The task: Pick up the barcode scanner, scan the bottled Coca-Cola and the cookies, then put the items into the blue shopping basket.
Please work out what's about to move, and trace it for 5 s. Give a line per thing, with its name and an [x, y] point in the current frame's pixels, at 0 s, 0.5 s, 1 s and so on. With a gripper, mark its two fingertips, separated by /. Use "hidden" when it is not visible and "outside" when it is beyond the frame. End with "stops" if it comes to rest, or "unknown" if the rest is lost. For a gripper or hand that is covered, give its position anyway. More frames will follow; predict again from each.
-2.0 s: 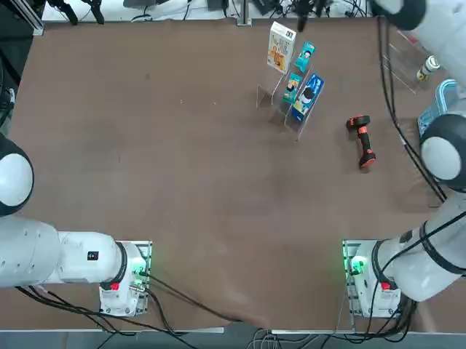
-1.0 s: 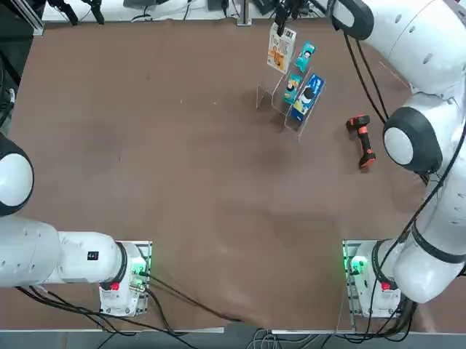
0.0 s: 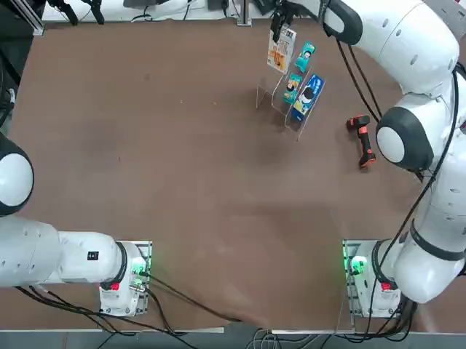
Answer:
white and orange cookie box: [281, 47] [281, 47] [281, 48] [297, 41] [312, 34] [328, 28] [372, 47] [415, 67] [459, 87] [465, 117] [465, 129]
right gripper: [275, 41]/[289, 25] [275, 45]/[288, 28] [277, 44]/[285, 31] [293, 35]/[300, 23] [309, 26]/[316, 14] [325, 17]/[332, 6] outside outside outside outside outside

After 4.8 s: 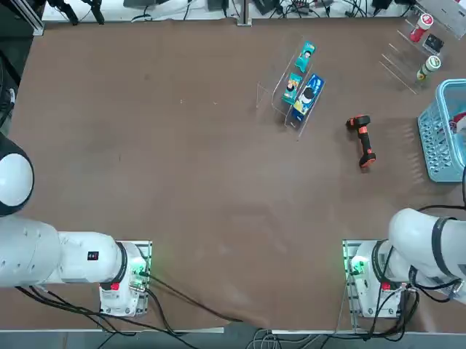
white and orange cookie box: [465, 126] [465, 132] [465, 138] [465, 145] stops
right gripper: outside outside outside outside outside outside outside outside outside [457, 39]/[459, 15] [433, 25]/[443, 7]

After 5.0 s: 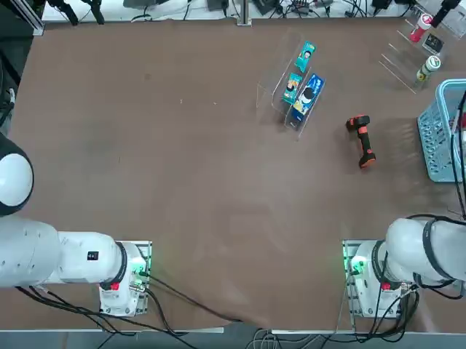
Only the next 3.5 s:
right gripper: [433, 25]/[443, 7] [411, 27]/[427, 16] [409, 28]/[433, 18] [406, 28]/[435, 21] [405, 27]/[435, 22] [401, 24]/[431, 20] [400, 20]/[428, 17] [401, 20]/[430, 17]

